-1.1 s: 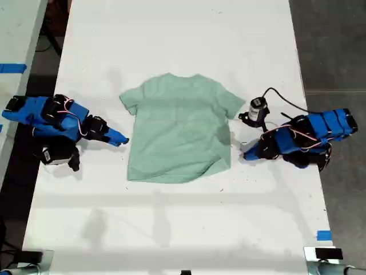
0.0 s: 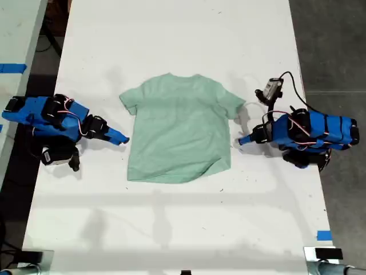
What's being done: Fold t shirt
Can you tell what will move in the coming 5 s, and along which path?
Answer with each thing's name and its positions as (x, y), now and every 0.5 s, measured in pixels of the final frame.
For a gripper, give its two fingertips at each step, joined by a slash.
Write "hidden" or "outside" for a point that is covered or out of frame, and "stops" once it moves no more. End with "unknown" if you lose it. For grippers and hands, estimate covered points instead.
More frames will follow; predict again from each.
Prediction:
robot's left gripper: (121, 145)/(125, 144) (125, 133)/(128, 132) (125, 126)/(125, 126) (125, 124)/(125, 124) (125, 125)/(125, 125) (125, 125)/(125, 125) (125, 125)/(125, 125) (125, 125)/(125, 125) (126, 123)/(128, 122) stops
robot's right gripper: (245, 142)/(243, 142) (250, 119)/(241, 118) (254, 105)/(243, 101) (249, 105)/(239, 100) (247, 102)/(246, 102) (227, 84)/(226, 84) (189, 100)/(188, 100) (185, 109)/(172, 113) (247, 101)/(237, 99) (250, 131)/(248, 131) (249, 132)/(248, 132)

